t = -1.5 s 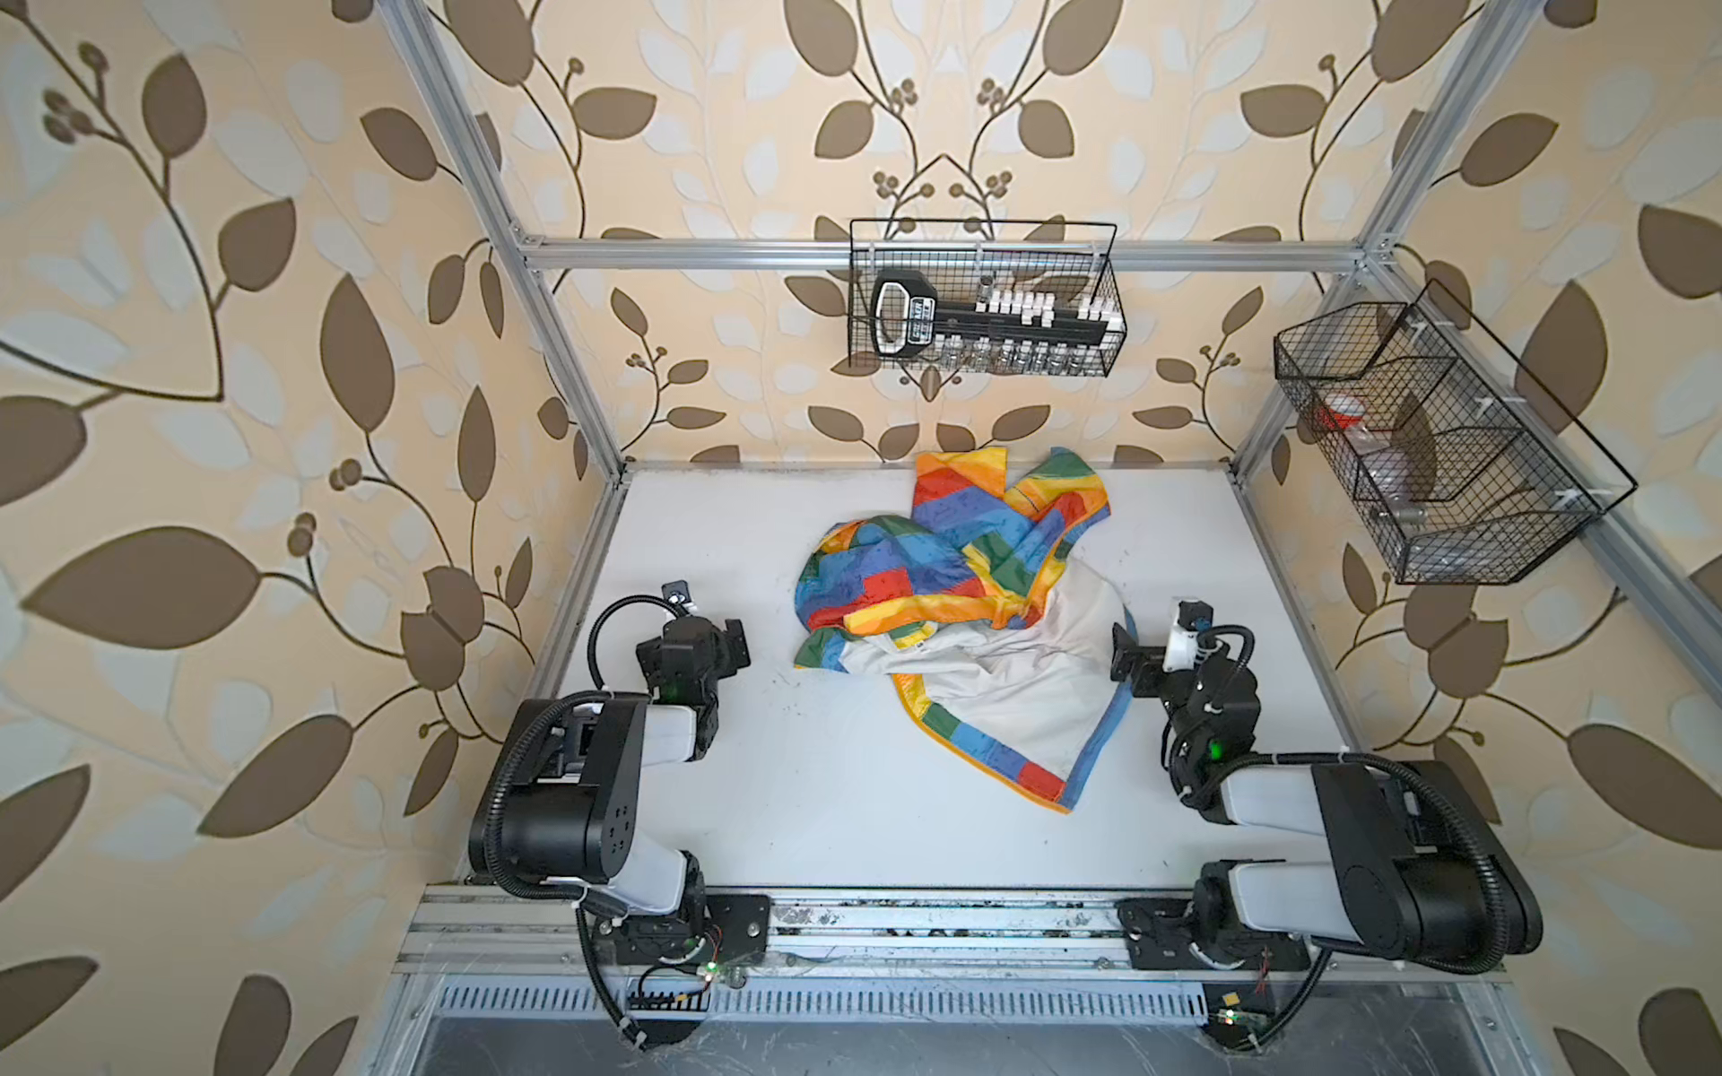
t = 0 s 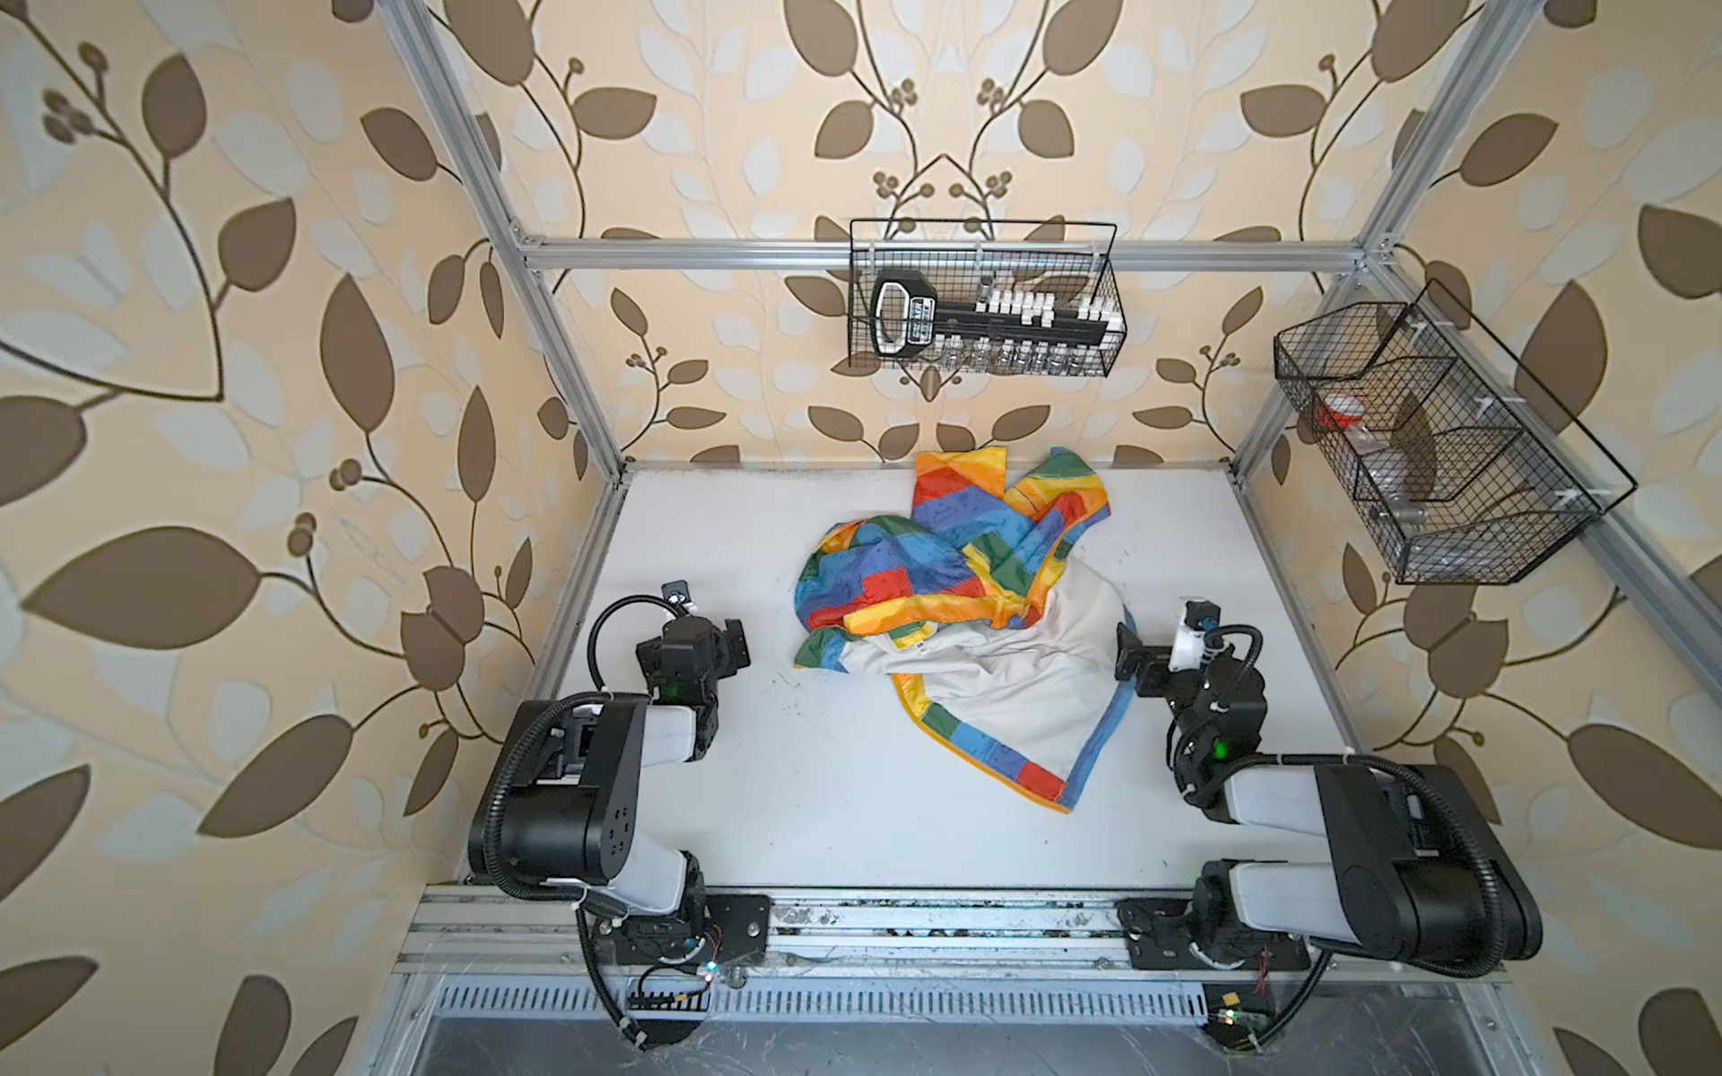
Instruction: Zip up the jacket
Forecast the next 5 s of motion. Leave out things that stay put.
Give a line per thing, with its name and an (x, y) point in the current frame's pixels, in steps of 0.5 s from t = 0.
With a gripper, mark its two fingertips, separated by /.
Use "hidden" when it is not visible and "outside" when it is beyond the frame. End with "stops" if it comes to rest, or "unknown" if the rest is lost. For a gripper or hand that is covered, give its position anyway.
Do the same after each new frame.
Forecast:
rainbow jacket with white lining: (985, 613) (985, 613) (985, 613) (979, 612) (947, 608) (916, 603) (889, 640) stops
robot's left gripper: (664, 640)/(728, 625) (678, 523)/(737, 489) (818, 619)/(869, 586) (878, 606)/(910, 585) (868, 515)/(870, 514) (742, 541)/(756, 527) (718, 629)/(768, 583) (832, 592)/(878, 586) (798, 640)/(846, 643) (818, 633)/(820, 633) (756, 574)/(759, 574)
robot's right gripper: (1122, 626)/(1187, 626) (1222, 547)/(1277, 571) (1129, 627)/(1175, 657) (1100, 668)/(1124, 690) (1105, 653)/(1106, 654) (1137, 604)/(1138, 605) (1105, 624)/(1128, 637) (1073, 620)/(1111, 631) (1010, 654)/(1051, 657) (1019, 644)/(1054, 651) (988, 583)/(1015, 595)

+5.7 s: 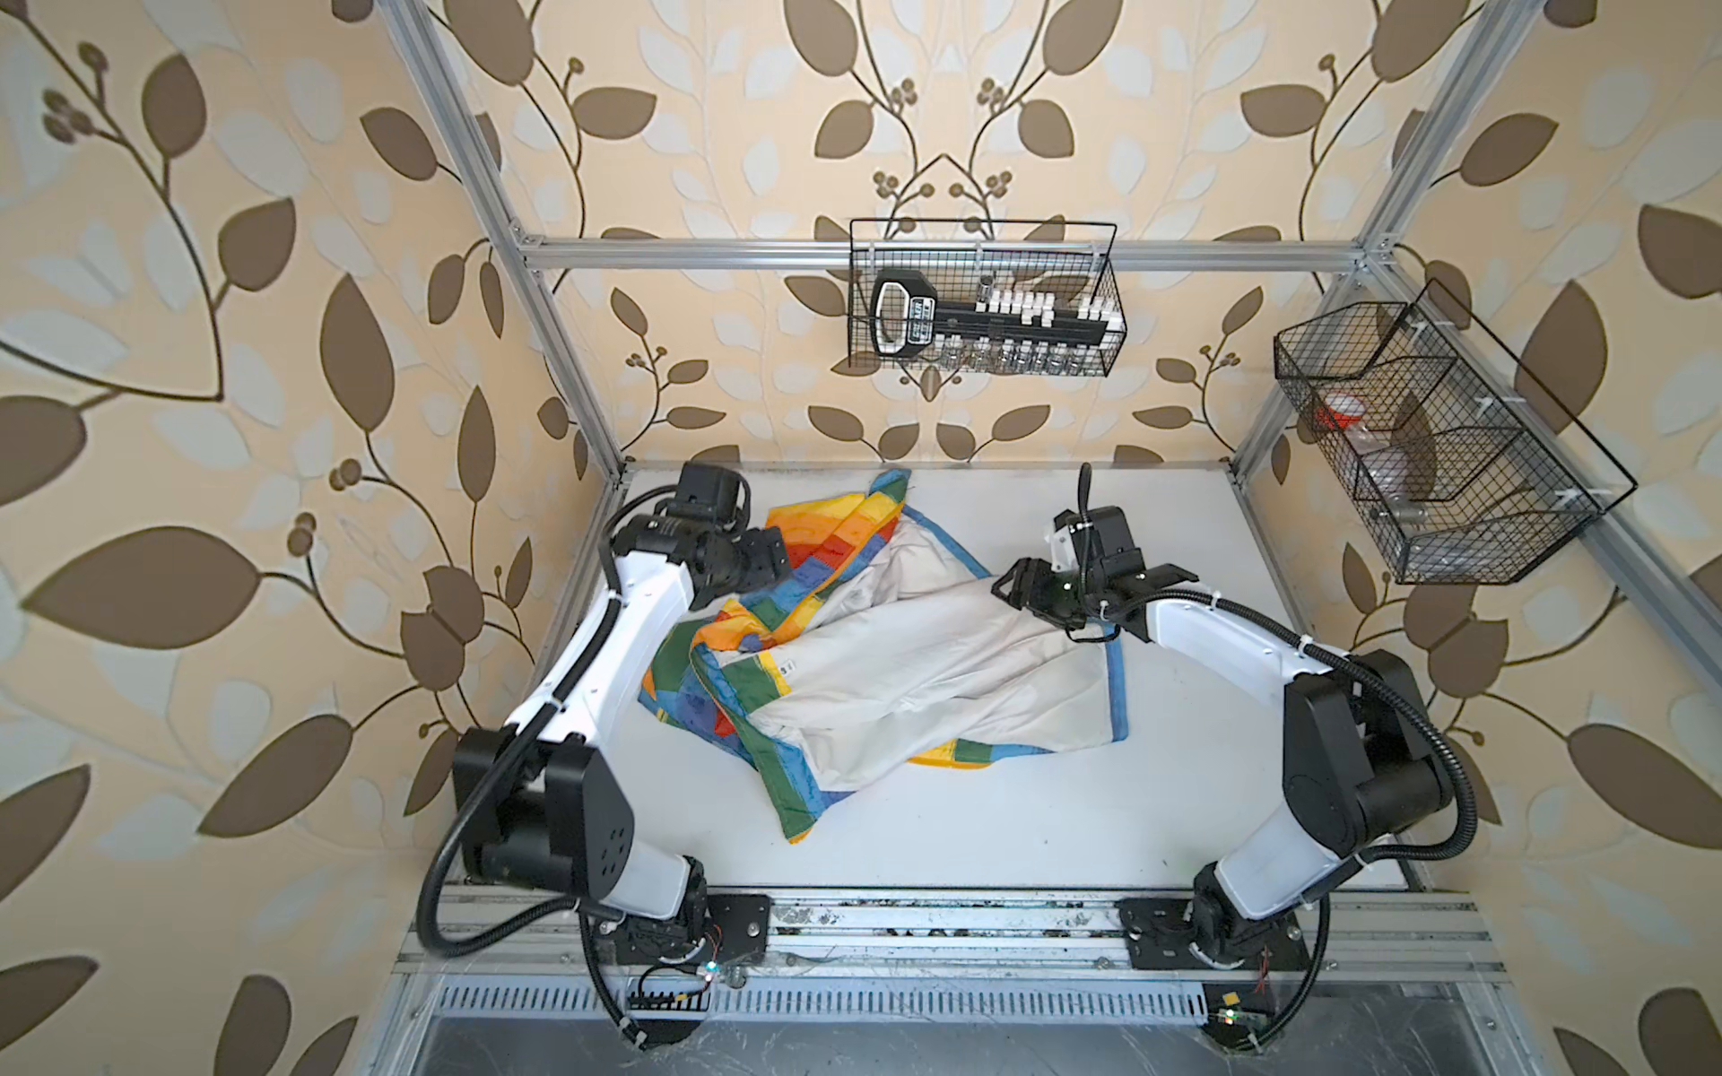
robot's left gripper: (727, 584)/(789, 563) (812, 527)/(864, 521) (761, 577)/(816, 566) (691, 675)/(736, 644) (739, 721)/(756, 706) (743, 648)/(759, 638) (725, 778)/(779, 729) (762, 728)/(763, 726) (755, 774)/(757, 772) (762, 791)/(764, 788) (762, 792)/(764, 790)
robot's right gripper: (996, 589)/(1027, 603) (1026, 607)/(1062, 620) (1012, 621)/(1045, 629) (991, 628)/(1018, 634) (988, 629)/(1014, 634) (981, 607)/(1006, 612) (935, 598)/(963, 602) (875, 586)/(903, 586) (729, 640)/(762, 624) (734, 655)/(768, 634) (731, 669)/(758, 653)

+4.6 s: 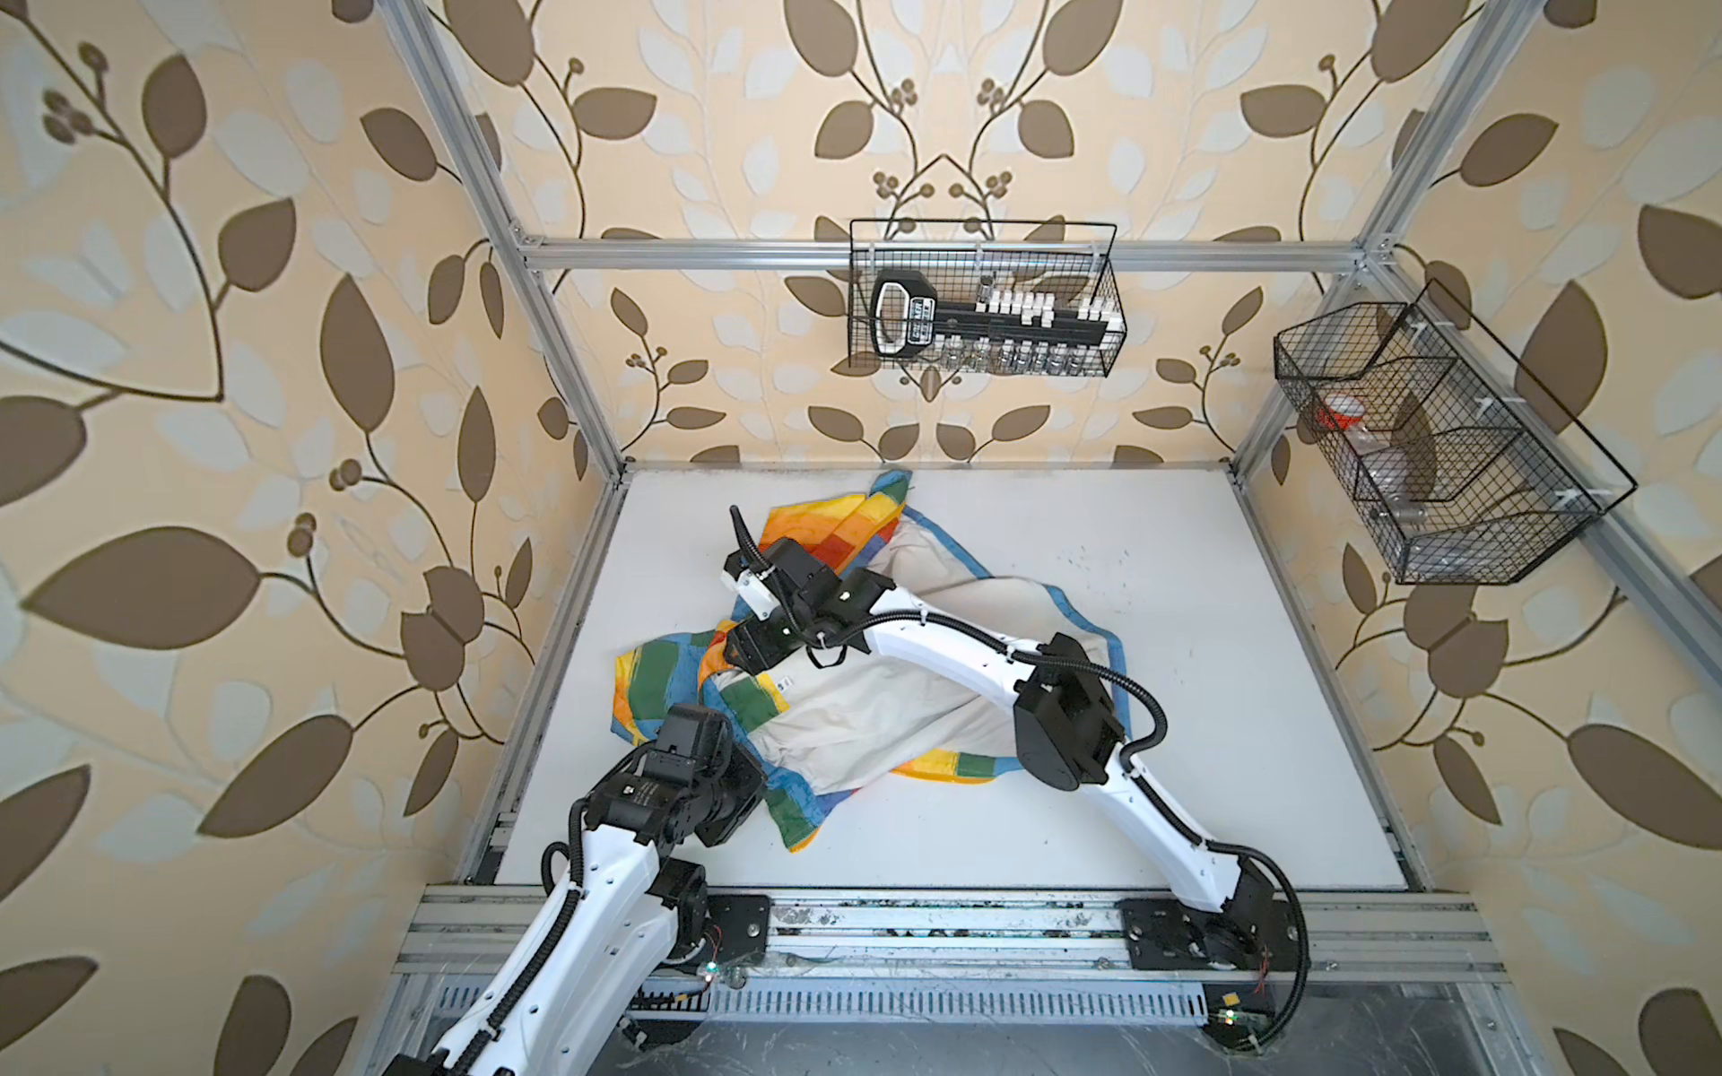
rainbow jacket with white lining: (872, 664) (872, 664) (893, 650) (858, 585) (877, 542) (899, 565) (864, 611) stops
robot's left gripper: (763, 791)/(765, 788) (763, 791)/(765, 789) (751, 729)/(752, 727) (725, 485)/(727, 483) (743, 342)/(745, 341) (705, 352)/(707, 351) (784, 409)/(787, 408) (783, 440)/(807, 433) (695, 485)/(754, 456) (606, 676)/(644, 610) (647, 744)/(650, 682)
robot's right gripper: (727, 654)/(760, 632) (739, 662)/(755, 654) (786, 564)/(787, 564) (949, 349)/(950, 349) (1095, 323)/(1096, 323) (1150, 366)/(1150, 365) (1040, 403)/(1041, 403) (995, 449)/(1011, 451) (995, 435)/(1047, 438) (958, 589)/(1003, 586) (929, 632)/(969, 629)

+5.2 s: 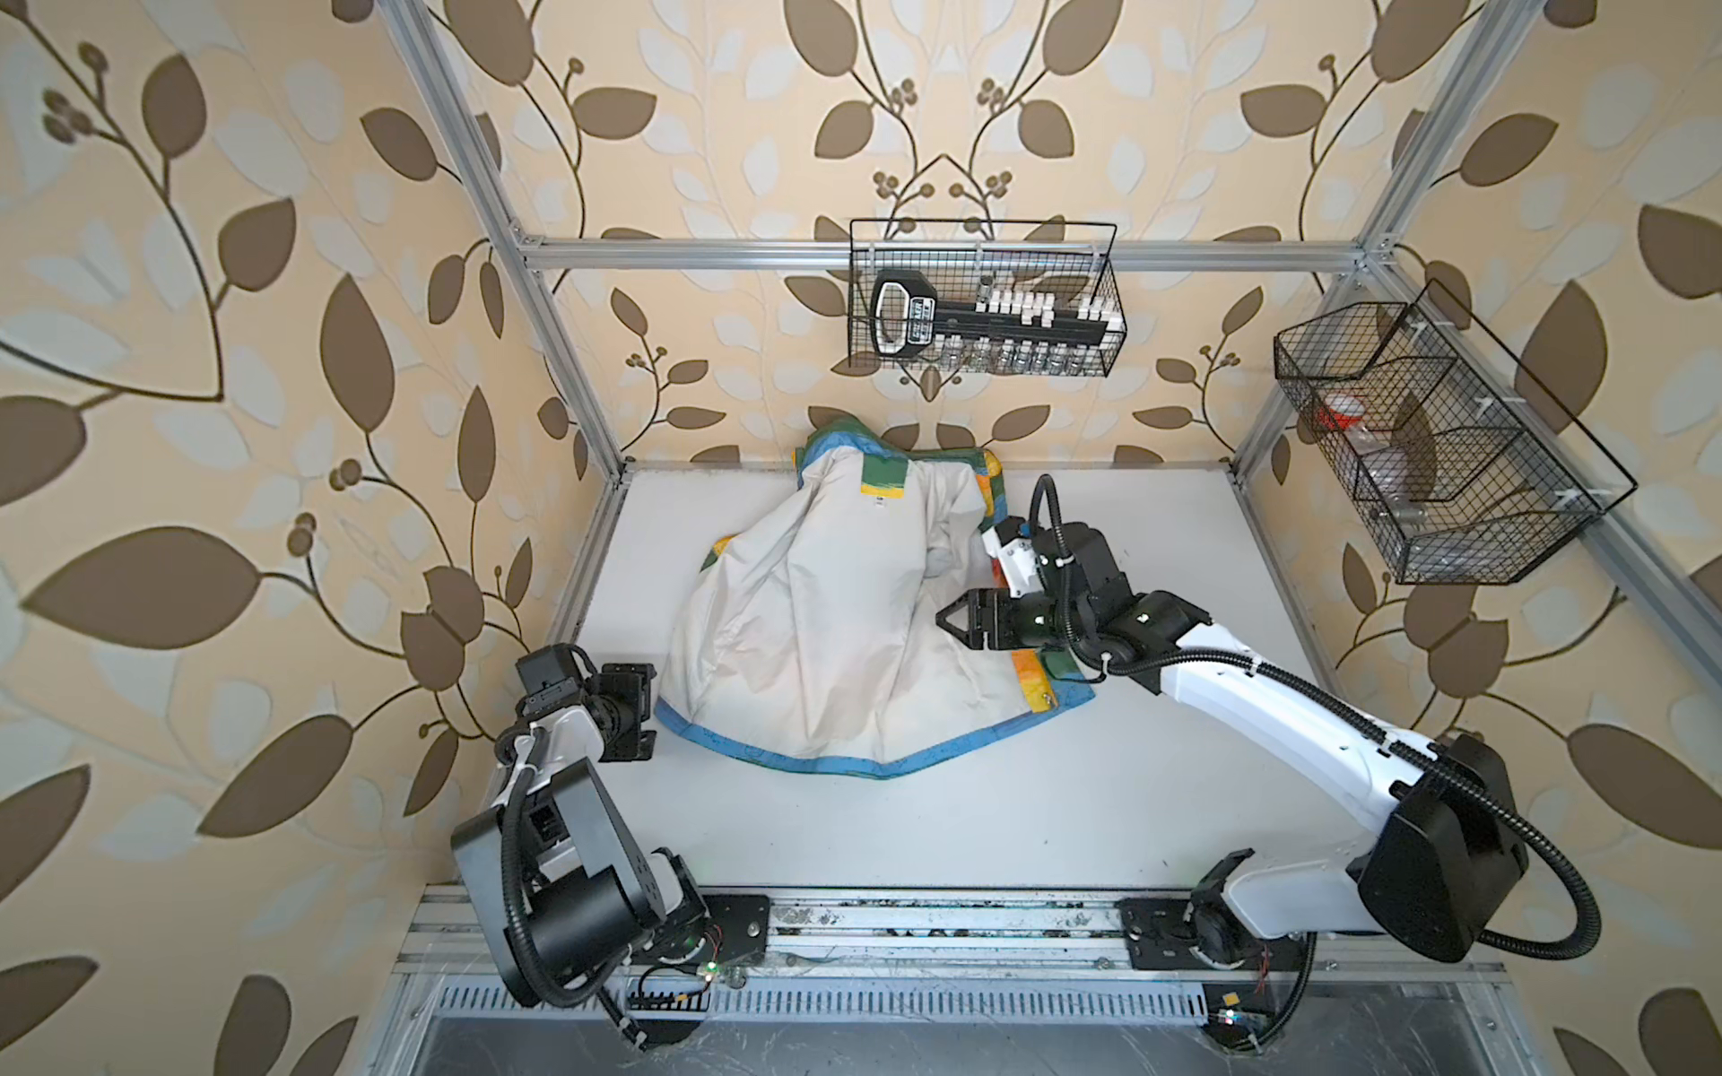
robot's left gripper: (652, 730)/(653, 675) (666, 688)/(666, 682) (835, 506)/(836, 505) (881, 699)/(912, 702) (842, 656)/(884, 647) (864, 663)/(891, 643) (887, 648)/(891, 645) (980, 665)/(999, 663) (1002, 639)/(1054, 637) (993, 641)/(1037, 647) (1020, 650)/(1028, 650)
robot's right gripper: (940, 618)/(978, 617) (970, 593)/(1004, 599) (984, 620)/(1015, 628) (1024, 627)/(1053, 642) (950, 648)/(975, 650) (941, 678)/(958, 678) (1004, 661)/(1021, 667) (1048, 663)/(1064, 674) (1101, 634)/(1127, 648) (1124, 643)/(1166, 674) (1089, 666)/(1117, 685)

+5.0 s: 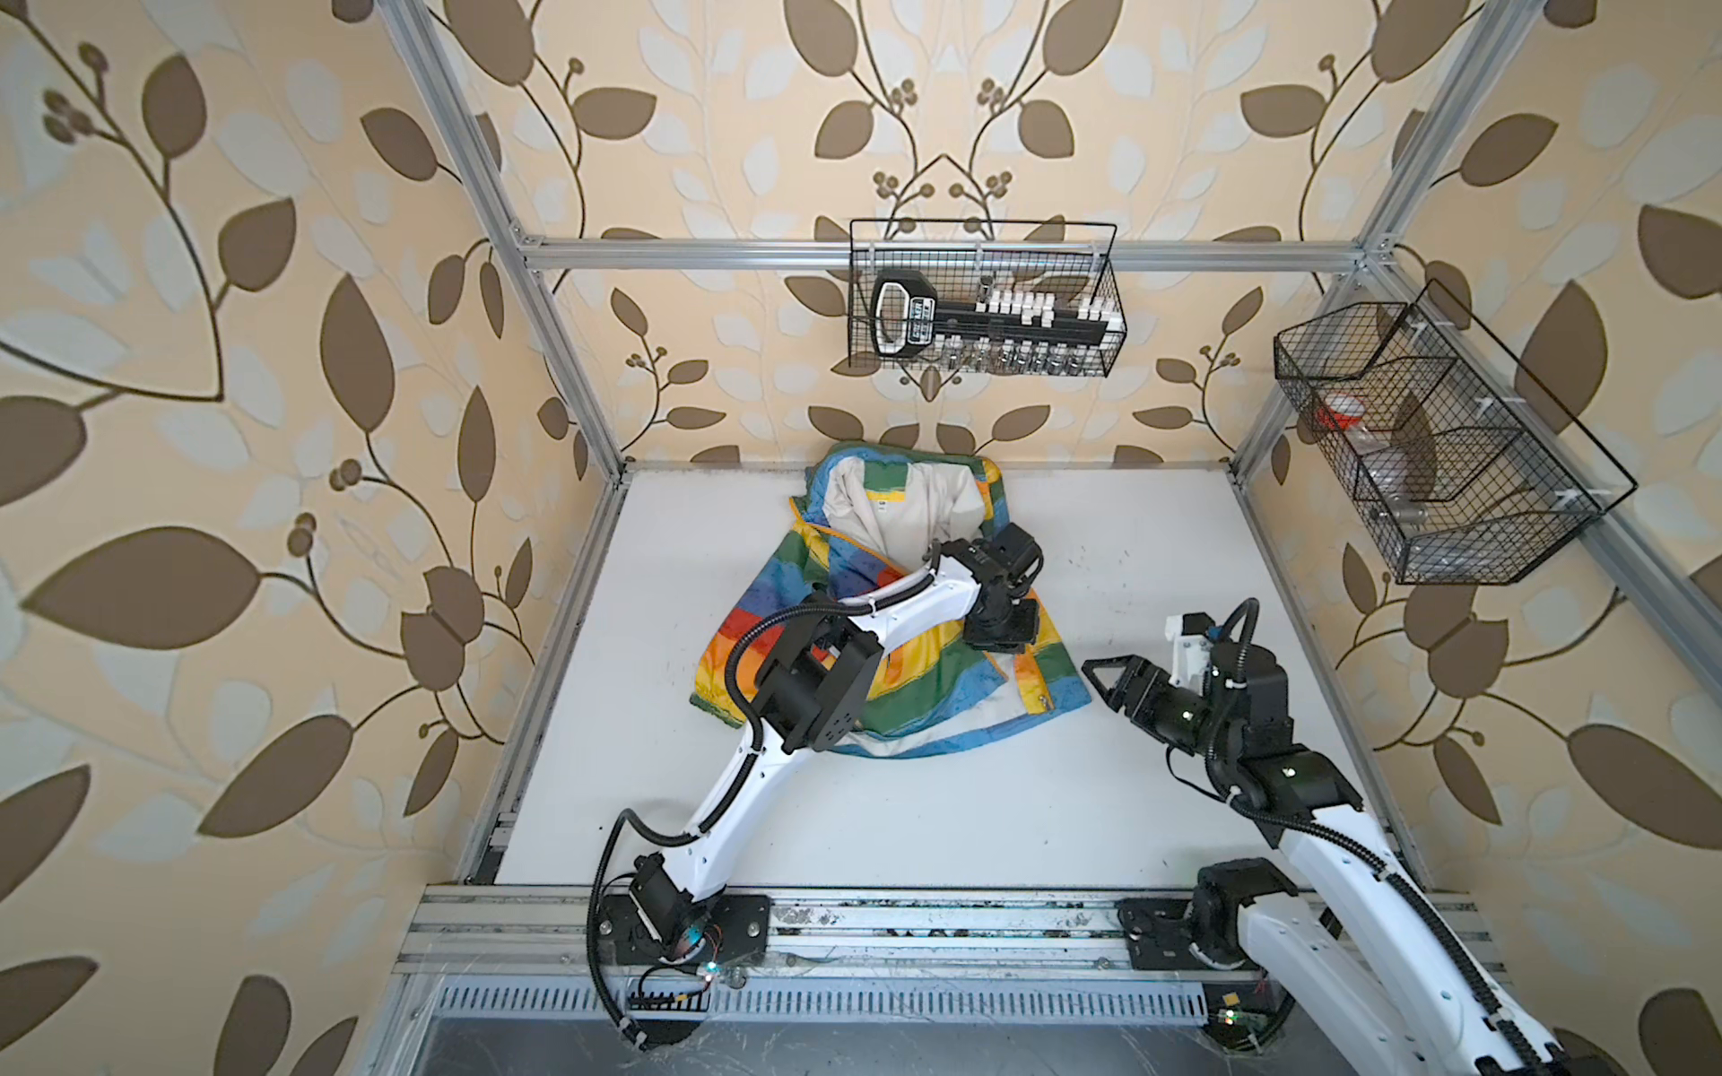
robot's left gripper: (1021, 649)/(1026, 649) (995, 613)/(998, 613) (928, 636)/(930, 635) (927, 660)/(963, 647) (929, 671)/(971, 662) (932, 673)/(972, 665) (952, 661)/(987, 654) (967, 662)/(994, 656) (971, 684)/(986, 680) (971, 677)/(973, 677) (992, 646)/(994, 645)
robot's right gripper: (1086, 666)/(1113, 686) (1036, 682)/(1058, 712) (992, 677)/(1012, 703) (987, 661)/(1008, 684) (1044, 667)/(1066, 690) (1025, 689)/(1050, 710) (1026, 690)/(1050, 712) (1028, 694)/(1053, 716) (1030, 701)/(1053, 724) (1031, 694)/(1049, 718) (1025, 671)/(1030, 704)

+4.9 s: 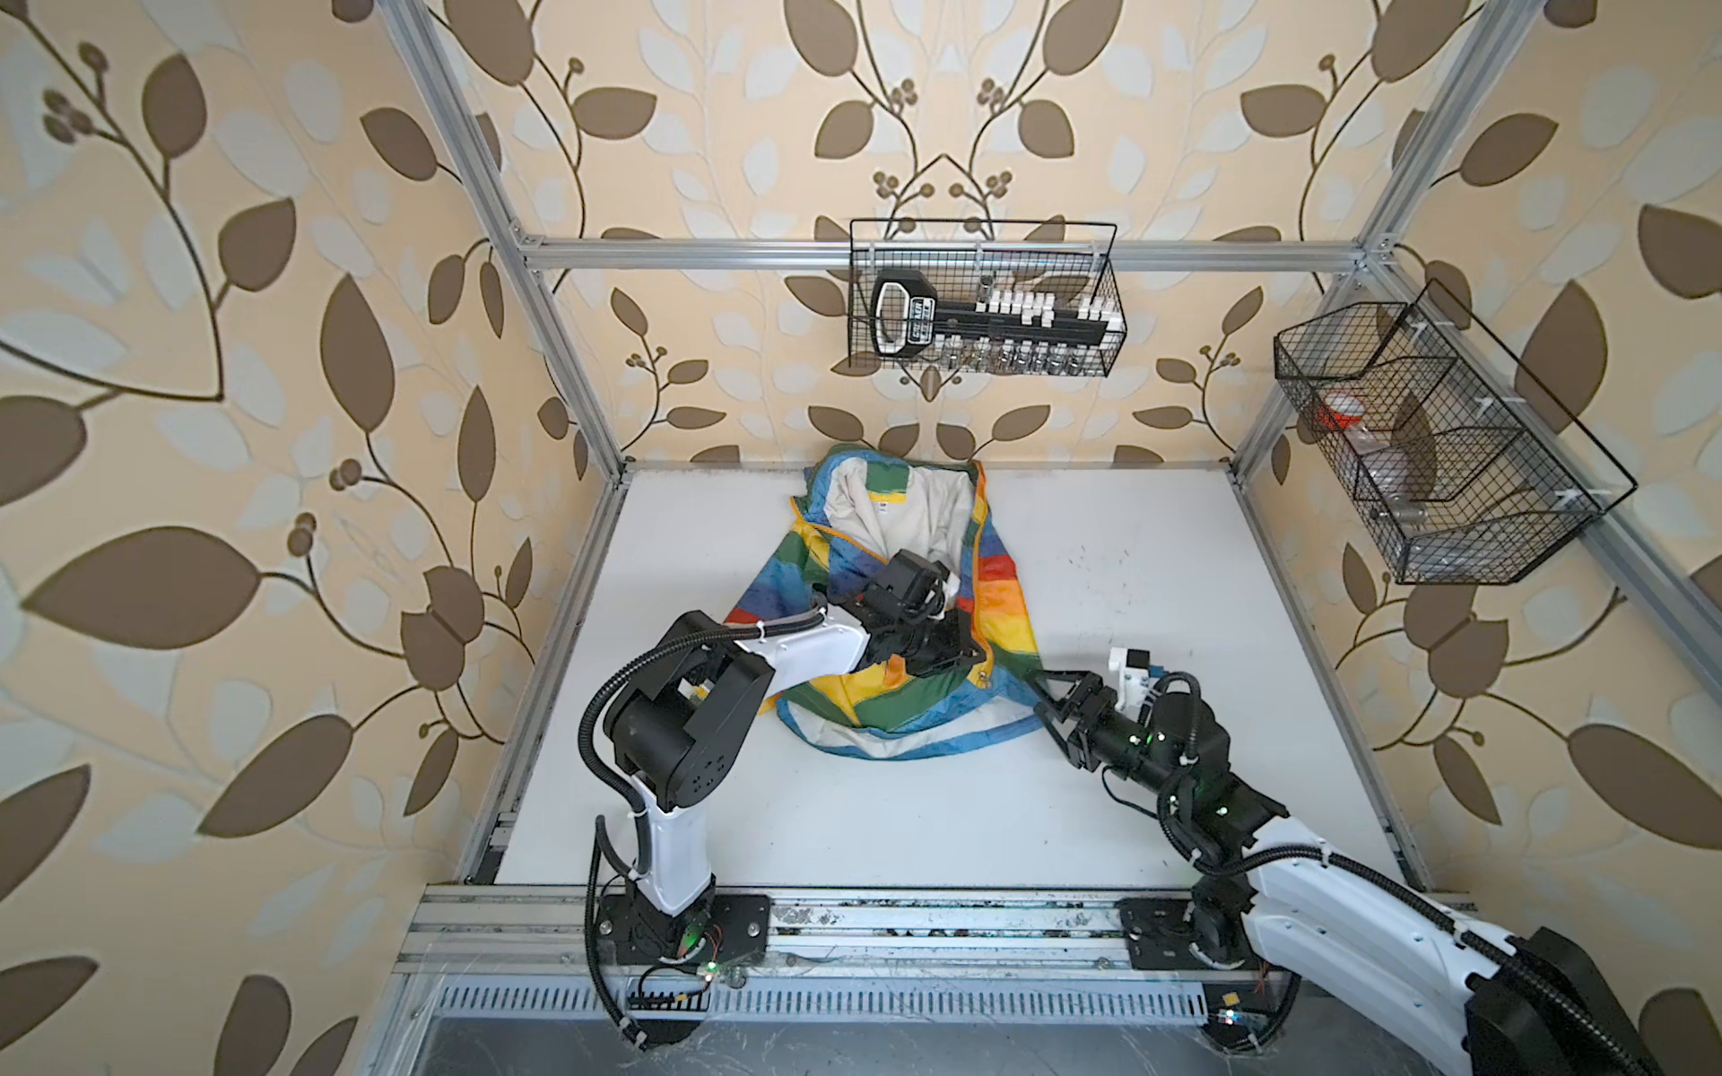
robot's left gripper: (985, 657)/(987, 656) (996, 638)/(997, 637) (999, 633)/(1001, 632) (1002, 632)/(1004, 631) (1006, 621)/(1008, 620) (979, 632)/(981, 631) (975, 622)/(976, 622) (976, 612)/(978, 612) stops
robot's right gripper: (1027, 675)/(1035, 707) (1030, 660)/(1028, 699) (1003, 643)/(1000, 669) (1012, 628)/(1007, 648) (1020, 630)/(1015, 648) (1012, 631)/(1008, 640) (996, 643)/(996, 643) (1002, 625)/(1001, 633) (986, 617)/(981, 635) (995, 609)/(988, 623) (997, 609)/(994, 616)

